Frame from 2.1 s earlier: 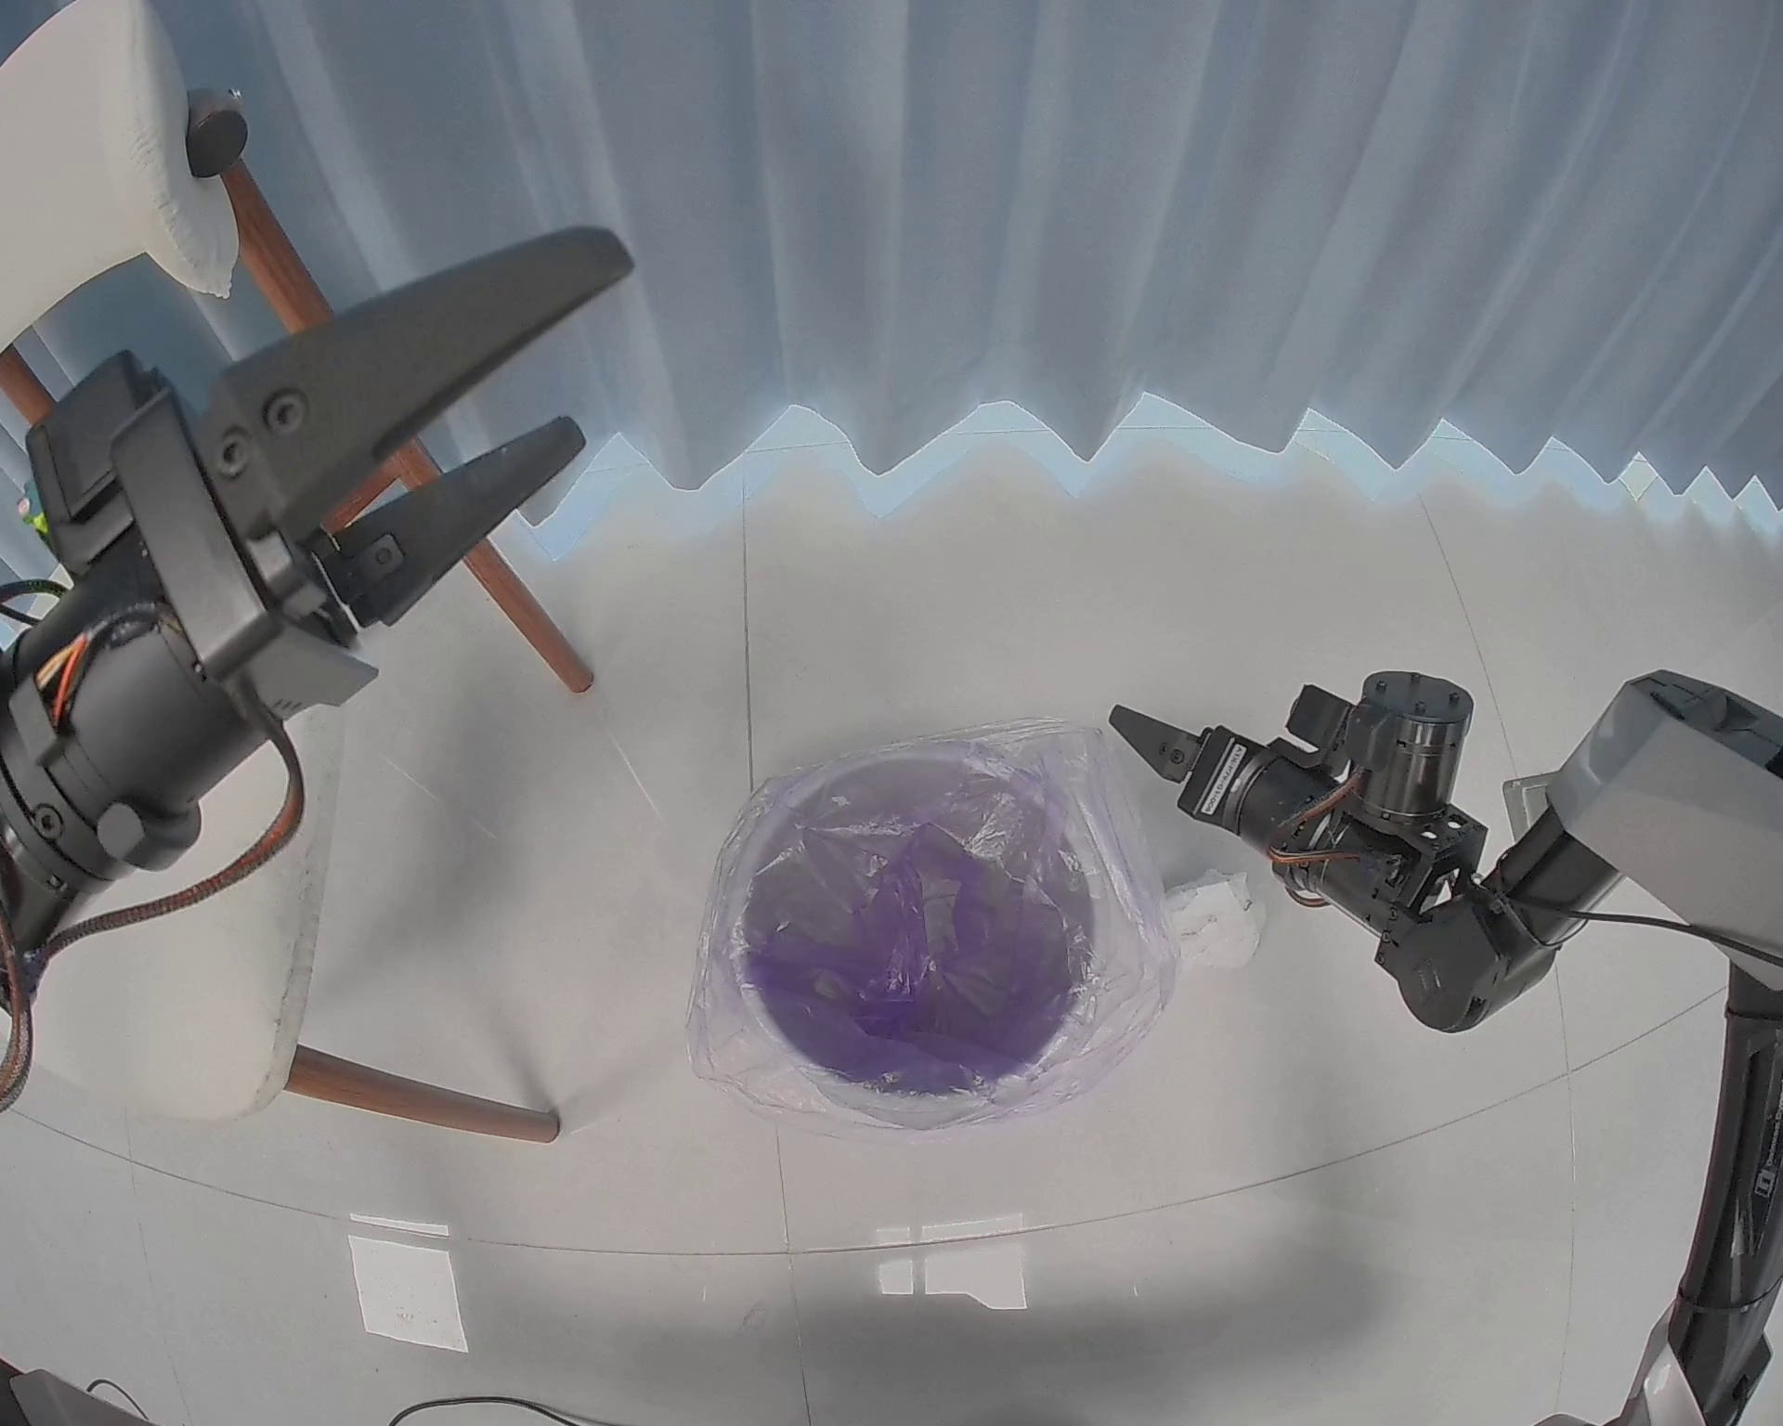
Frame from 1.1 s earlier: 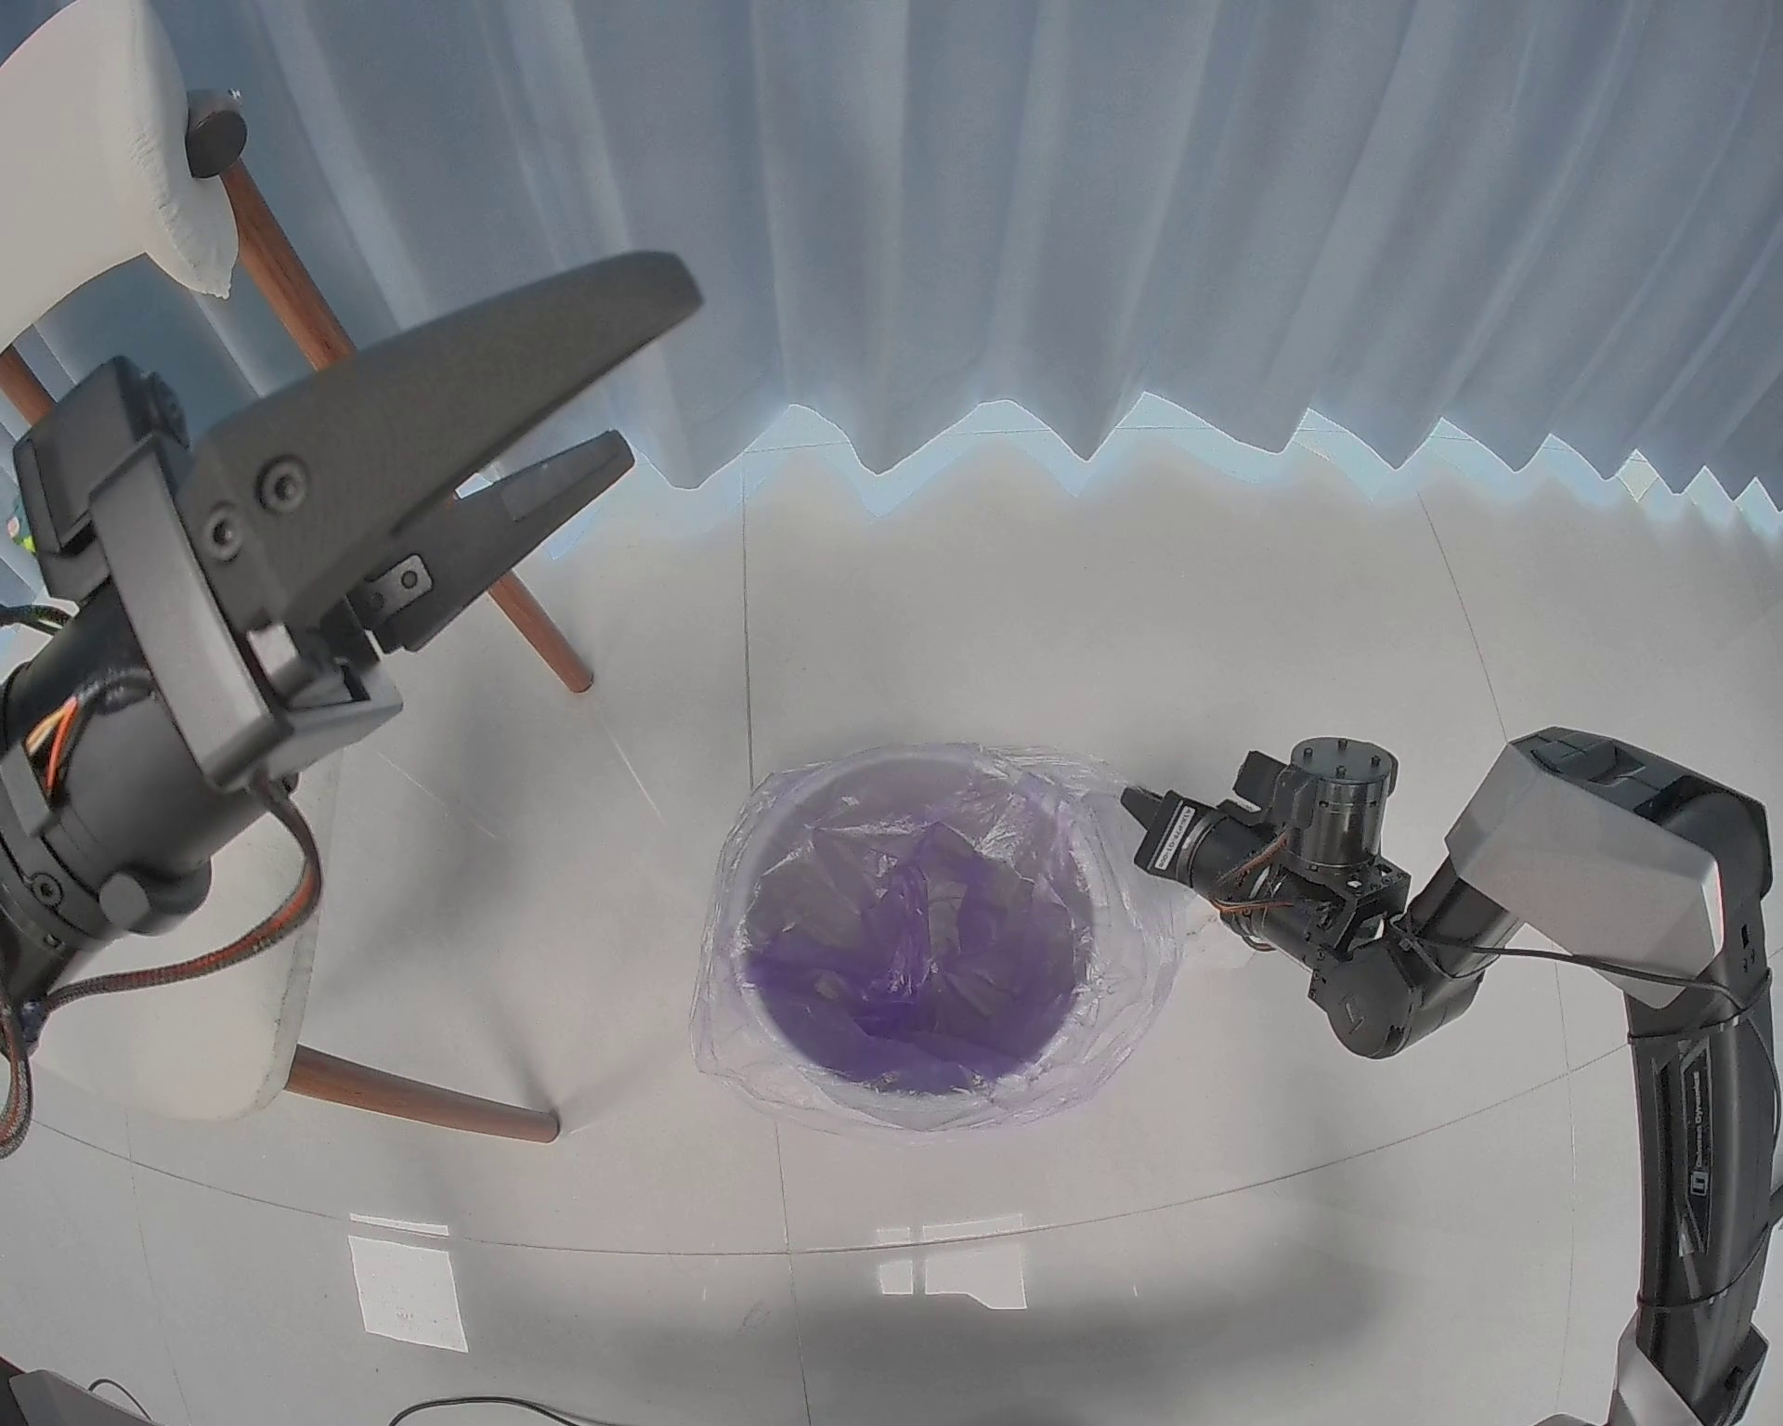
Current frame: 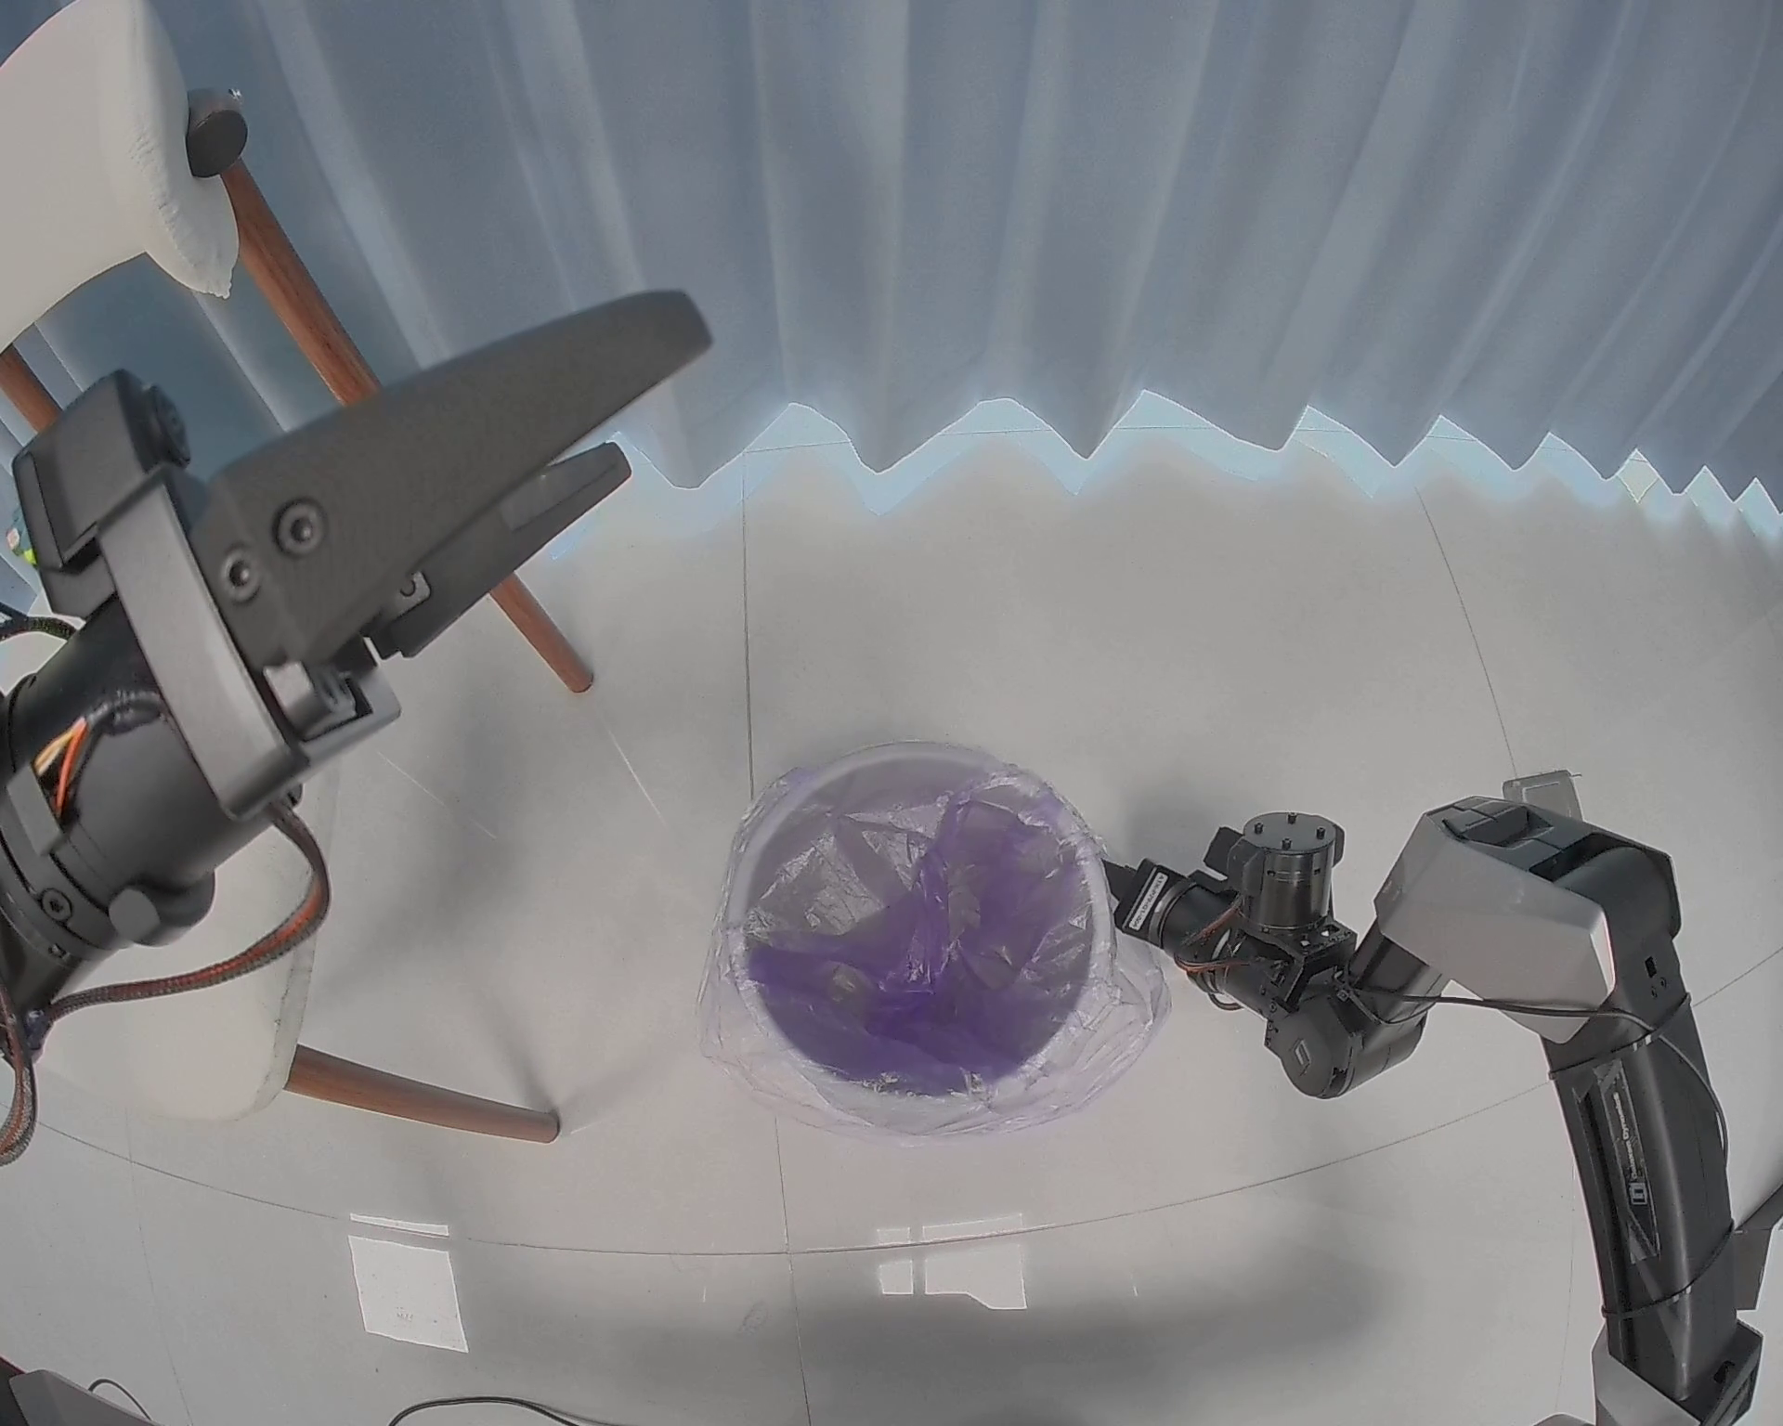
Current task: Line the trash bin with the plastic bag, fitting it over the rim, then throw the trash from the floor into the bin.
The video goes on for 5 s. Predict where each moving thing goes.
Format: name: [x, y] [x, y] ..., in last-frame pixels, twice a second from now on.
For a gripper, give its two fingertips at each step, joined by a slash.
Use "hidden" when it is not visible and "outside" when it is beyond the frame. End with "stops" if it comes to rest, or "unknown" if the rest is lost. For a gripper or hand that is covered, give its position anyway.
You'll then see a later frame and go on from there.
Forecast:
round trash bin: [917, 930] [917, 930] [917, 930] [917, 930] [917, 930] [941, 938] [971, 948] [993, 955] stops
purple plastic bag: [928, 941] [928, 941] [928, 941] [928, 941] [923, 946] [944, 956] [970, 966] stops
robot's left gripper: [609, 449]/[668, 314] [581, 421]/[624, 272] [561, 419]/[613, 294] [506, 391]/[559, 267] [502, 396]/[556, 275] [502, 402]/[561, 291] [523, 452]/[595, 367] [567, 524]/[668, 480] [596, 624]/[715, 606] [619, 802]/[744, 790] [653, 883]/[769, 900]
robot's right gripper: [1098, 867]/[1130, 880] [1112, 792]/[1178, 856] [1100, 838]/[1179, 923] [1027, 973]/[1146, 1025] [1002, 1011]/[1086, 1041] [1103, 1007]/[1123, 1006] [1136, 876]/[1152, 873] [1093, 881]/[1178, 866] [1131, 789]/[1232, 794] [1330, 823]/[1389, 885] [1459, 855]/[1482, 943]

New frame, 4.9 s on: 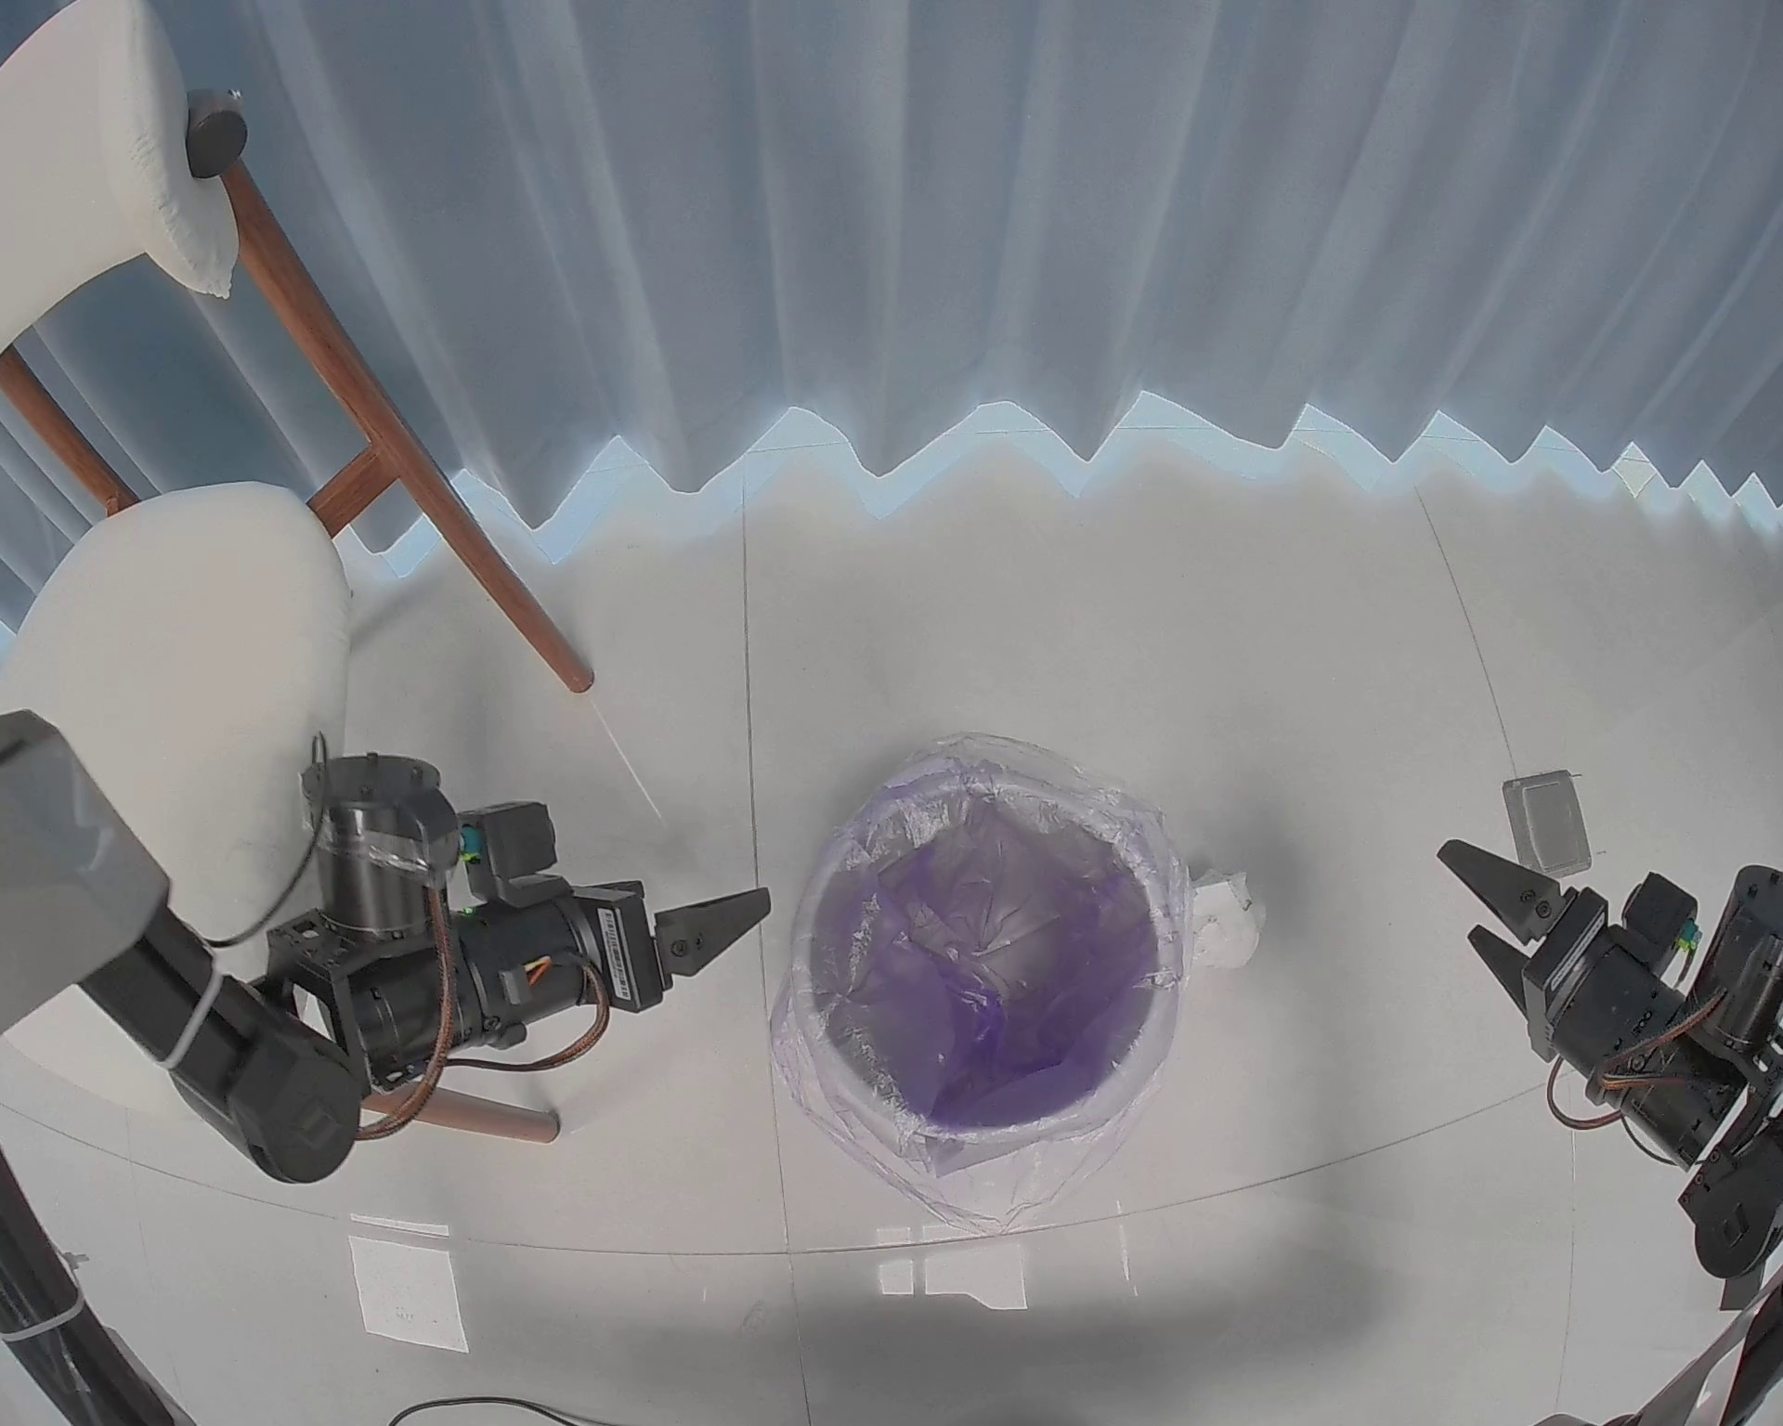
robot's left gripper: [643, 891]/[763, 903] [739, 986]/[750, 989] [748, 1004]/[755, 1005] [709, 979]/[816, 1003] [757, 983]/[800, 990] [781, 996]/[786, 996] [780, 1007]/[785, 1007] [770, 998]/[796, 995] [708, 984]/[811, 975] [658, 827]/[774, 816] [602, 561]/[734, 555]
robot's right gripper: [1450, 860]/[1477, 944] [1476, 847]/[1490, 946] [1471, 854]/[1486, 953] [1459, 872]/[1477, 970] [1457, 874]/[1476, 972] [1454, 878]/[1474, 976] [1452, 882]/[1474, 979] [1447, 889]/[1470, 987] [1451, 889]/[1476, 986] [1441, 903]/[1469, 999] [1442, 833]/[1461, 930]

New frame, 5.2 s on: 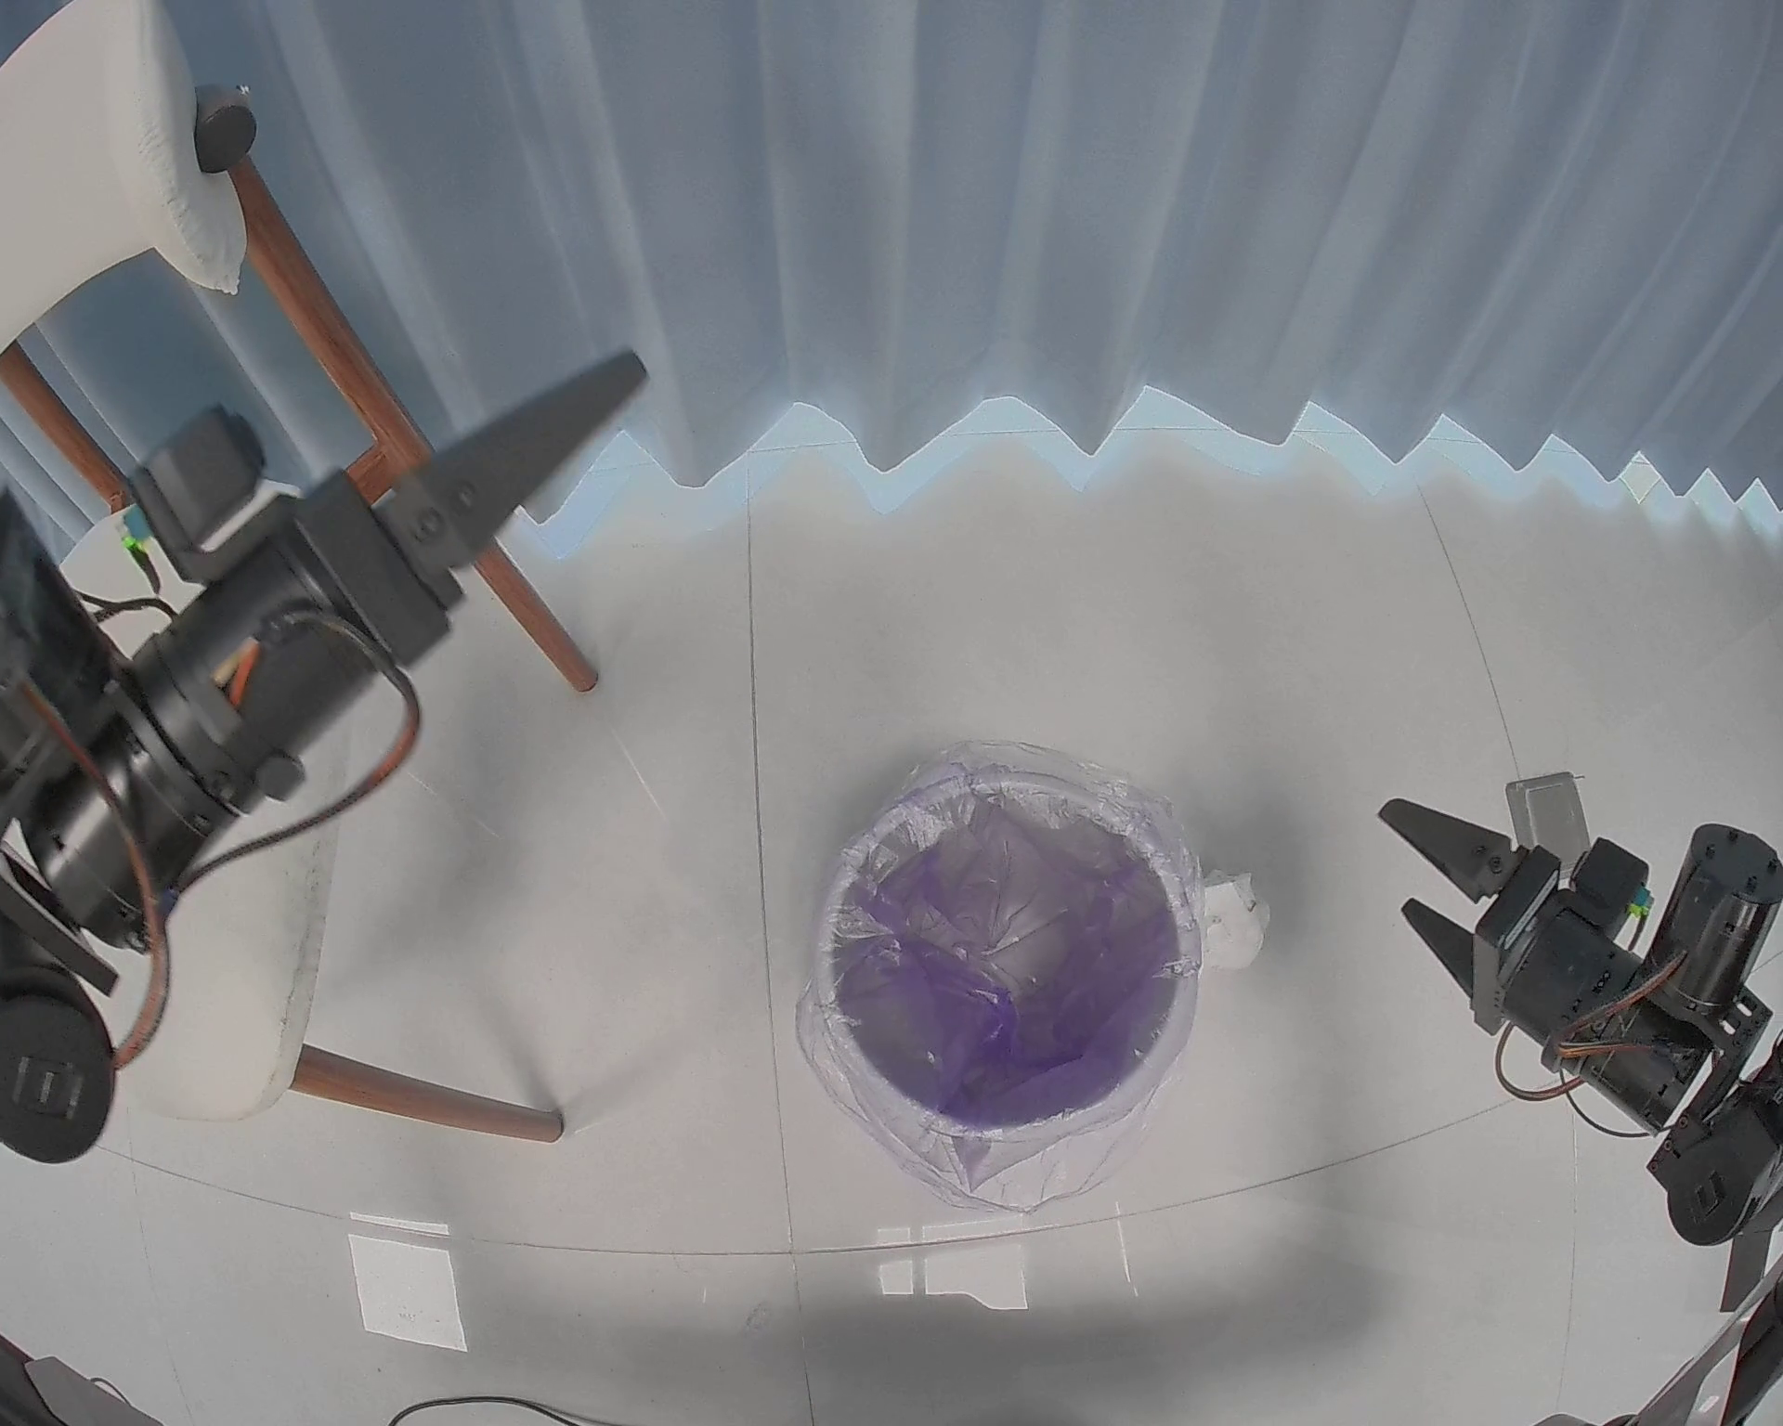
round trash bin: [1006, 953] [1008, 950] [917, 955] [786, 964] [788, 978] [848, 990] [900, 1001] stops
purple plastic bag: [1003, 972] [1006, 969] [917, 975] [791, 980] [795, 998] [854, 1007] [904, 1015] stops
crumpled white tissue: [1217, 922] [1220, 919] [1148, 925] [1050, 936] [1054, 949] [1096, 946] [1132, 938] [1133, 931] [1131, 927] stops
robot's left gripper: [509, 411]/[601, 340] [378, 275]/[417, 169] [367, 274]/[399, 173] [360, 278]/[391, 178] [356, 310]/[395, 210] [366, 314]/[401, 219] [353, 313]/[392, 221] [356, 322]/[396, 231] [358, 324]/[399, 234] [356, 323]/[397, 233] [369, 336]/[415, 249]
robot's right gripper: [1382, 823]/[1404, 920] [1256, 914]/[1327, 988] [1237, 883]/[1347, 928] [1161, 923]/[1271, 951] [1094, 939]/[1201, 954] [1075, 936]/[1179, 947] [1090, 942]/[1184, 953] [1162, 946]/[1169, 947] [1142, 921]/[1224, 932] [1102, 899]/[1204, 906] [1125, 921]/[1152, 923]

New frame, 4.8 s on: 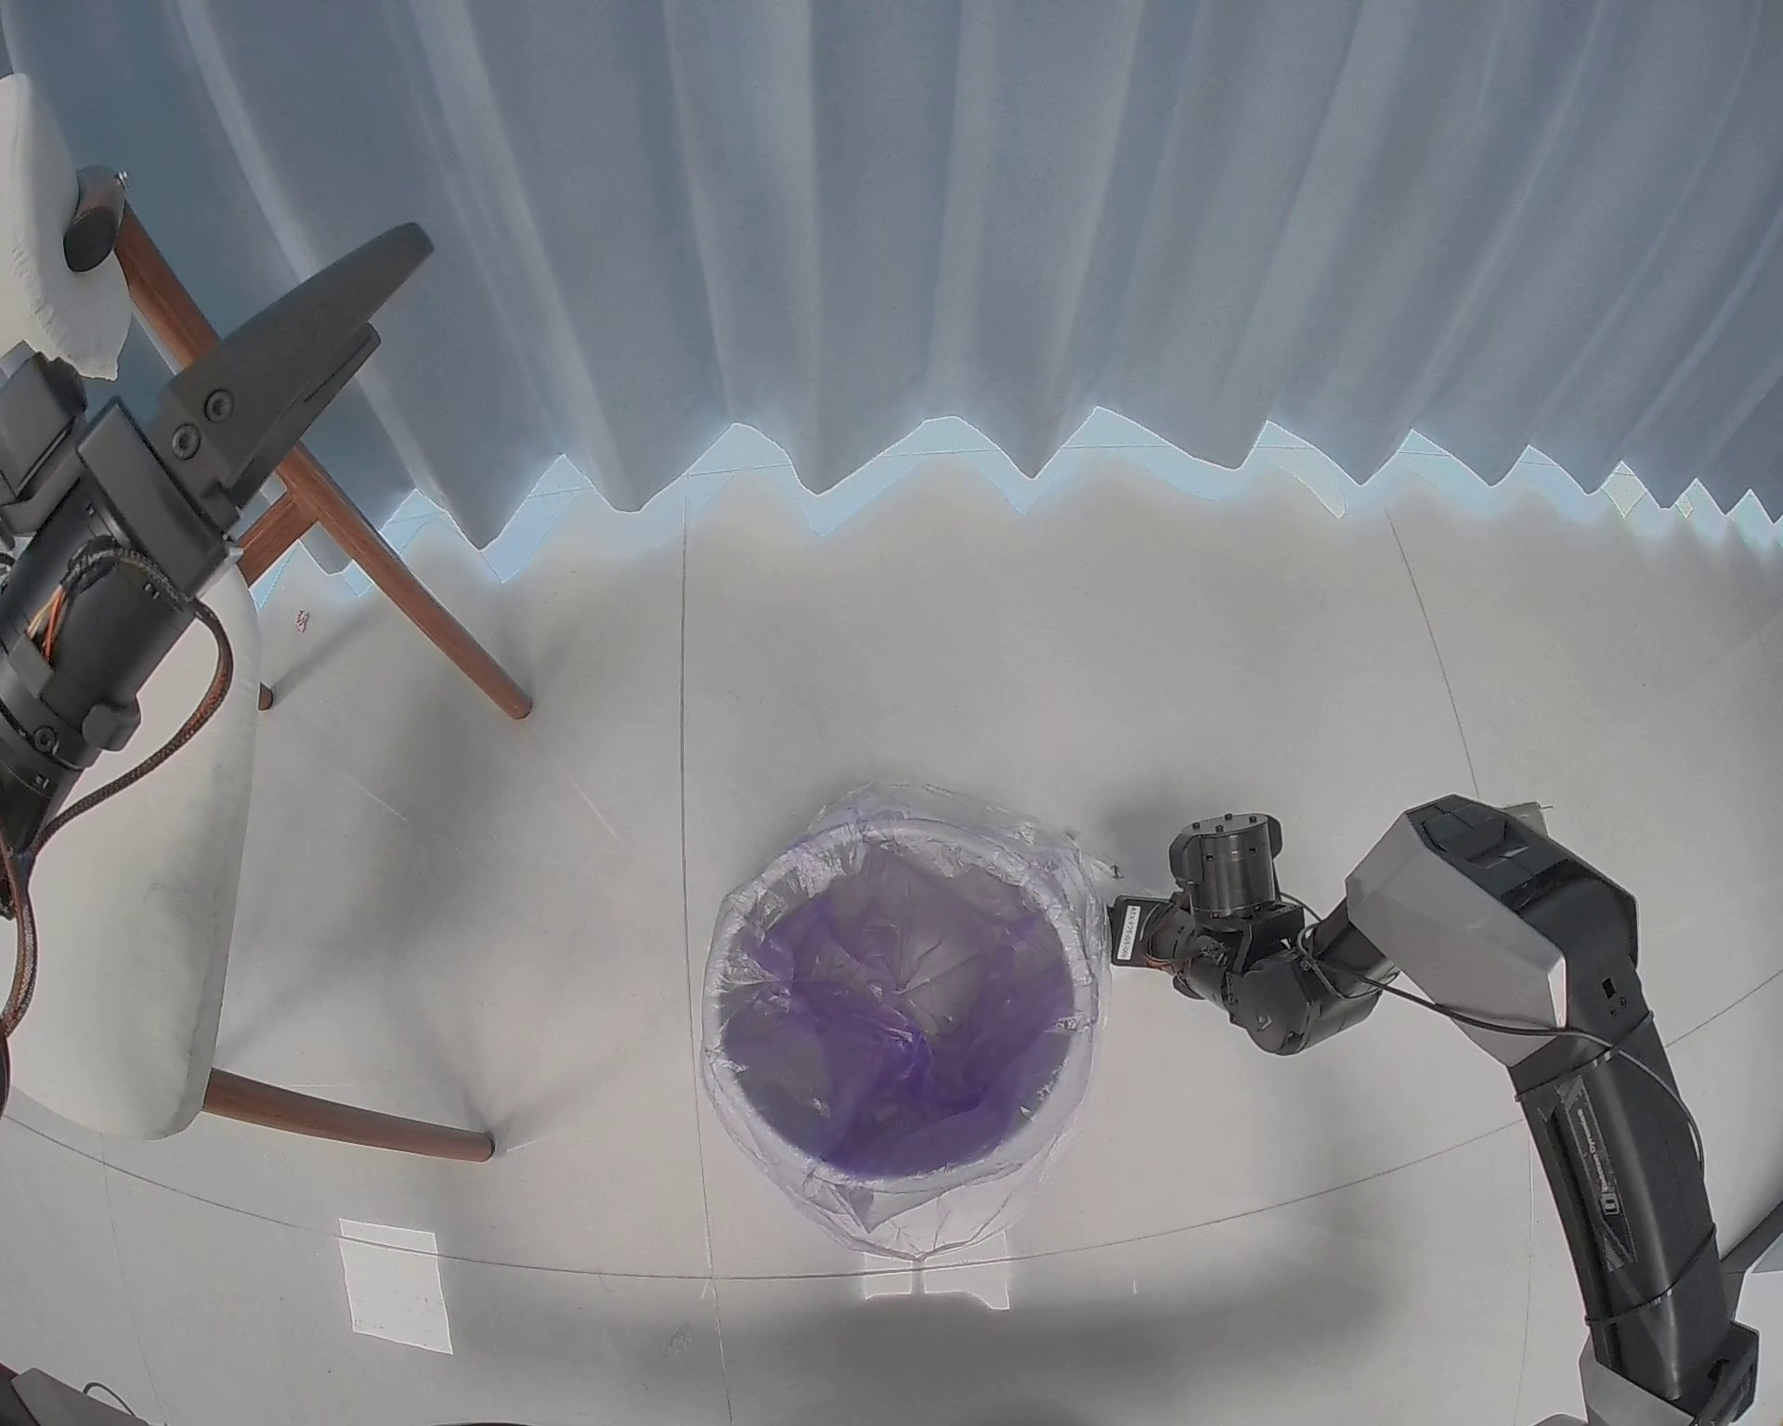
round trash bin: [900, 1003] [900, 1003] [900, 1003] [900, 1003] [900, 1003] [960, 1015] [998, 1023] stops
purple plastic bag: [905, 1017] [905, 1017] [905, 1017] [905, 1017] [905, 1017] [961, 1027] [995, 1034] stops
crumpled white tissue: [1134, 922] [1135, 900] [1195, 827] [1217, 741] [1028, 861] [980, 980] [975, 1024] [980, 1036] stops
robot's left gripper: [363, 329]/[406, 241] [371, 337]/[417, 251] [367, 331]/[412, 244] [353, 320]/[397, 232] [347, 330]/[388, 243] [336, 299]/[372, 205] [339, 304]/[375, 211] [341, 309]/[378, 217] [343, 316]/[380, 226] [301, 335]/[385, 293] [191, 542]/[301, 541]
robot's right gripper: [1092, 912]/[1184, 919] [1149, 914]/[1160, 915] [1245, 832]/[1257, 835] [1271, 749]/[1283, 754] [1087, 867]/[1101, 872] [1009, 1009]/[1024, 1011] [1026, 1008]/[1040, 1008] [974, 1001]/[1099, 1001] [1060, 900]/[1198, 908] [1498, 862]/[1604, 859] [1643, 1112]/[1733, 1069]

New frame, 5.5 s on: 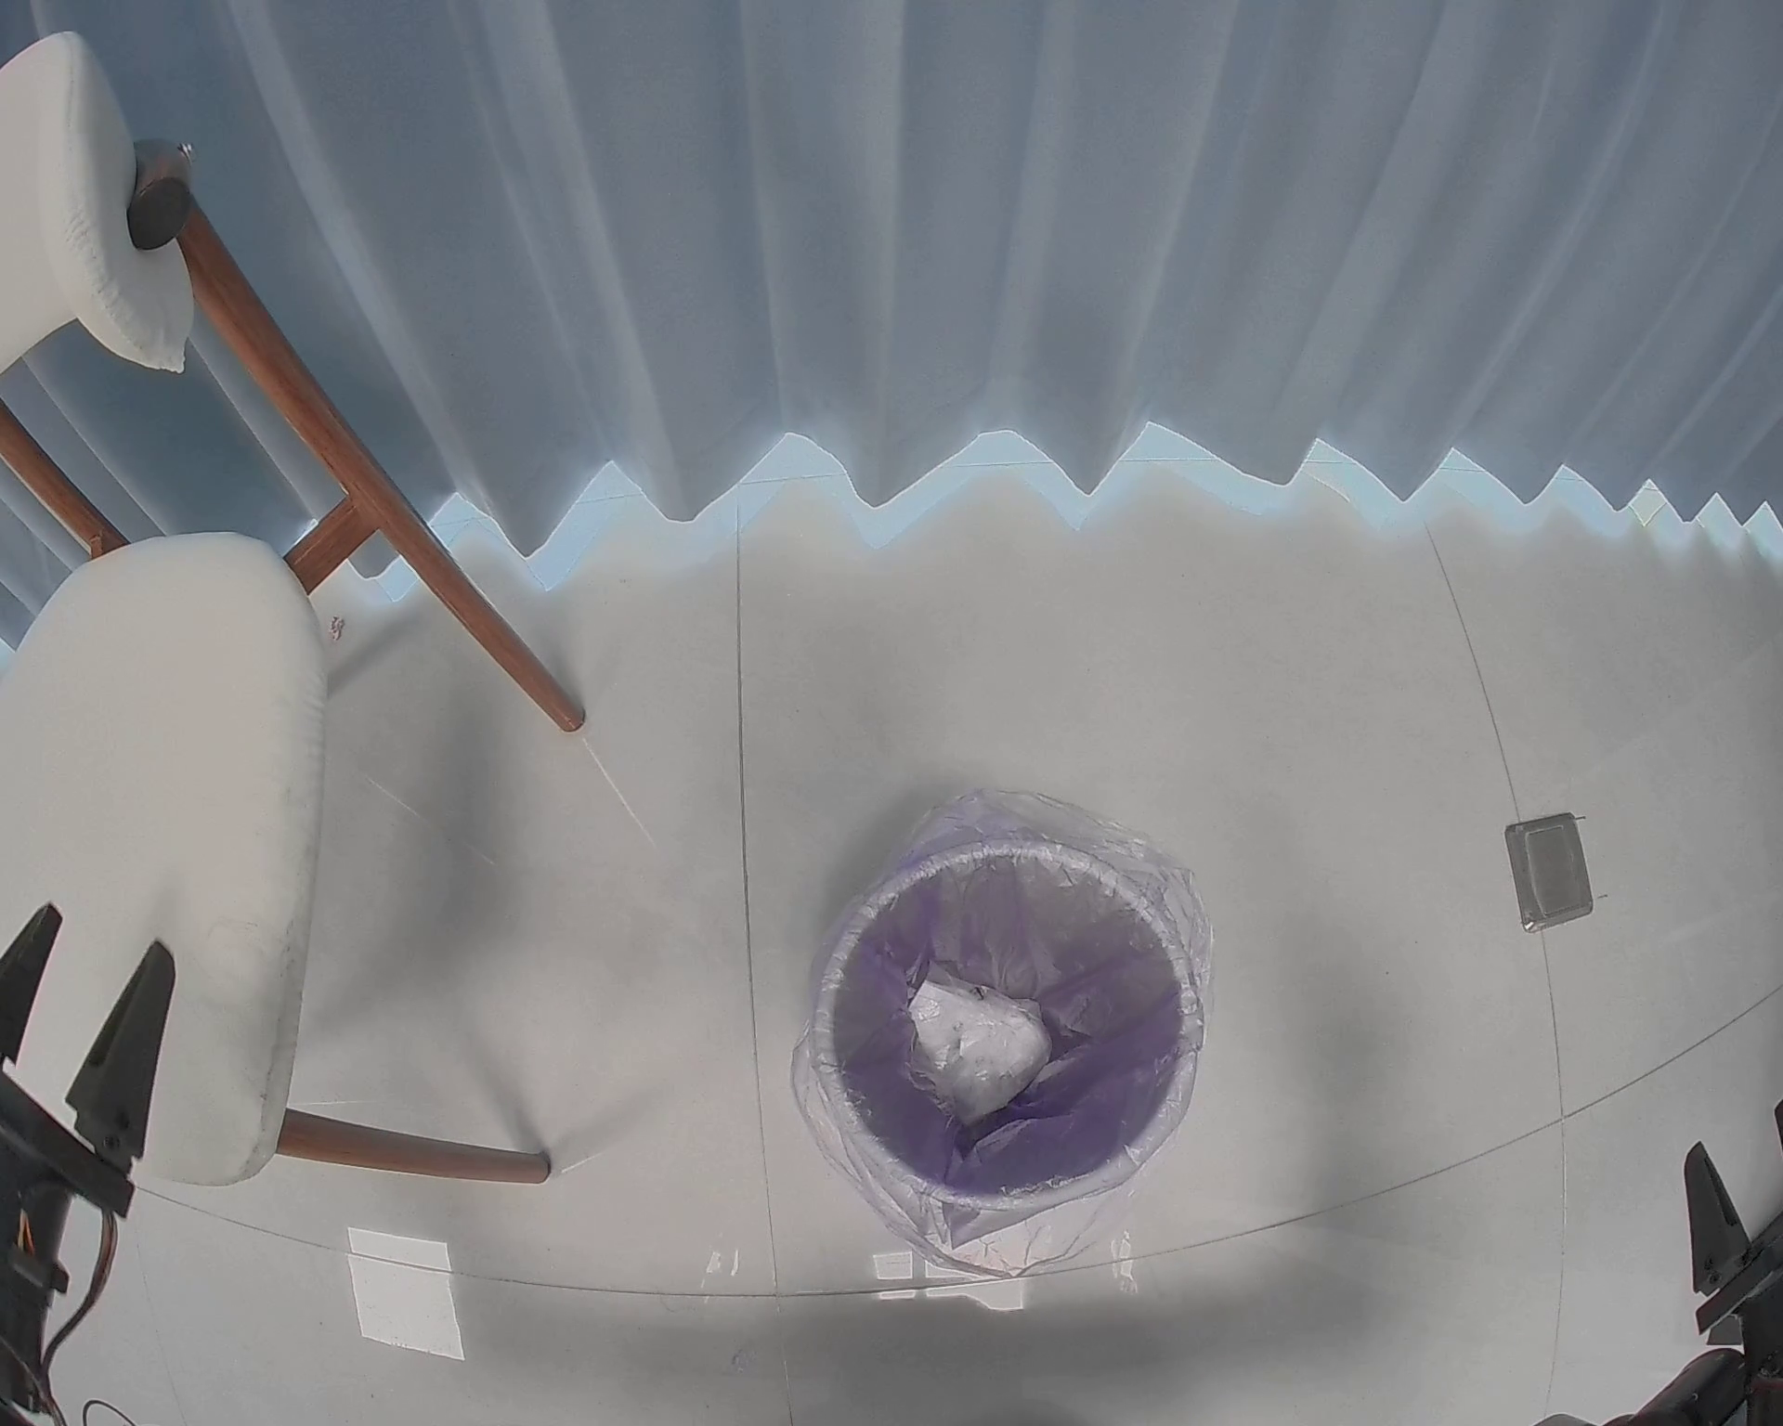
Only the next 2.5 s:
robot's left gripper: [50, 920]/[155, 964] [124, 1199]/[257, 1269] [79, 1191]/[216, 1252] [60, 1184]/[185, 1240] [110, 1198]/[248, 1302] [84, 1196]/[215, 1269]

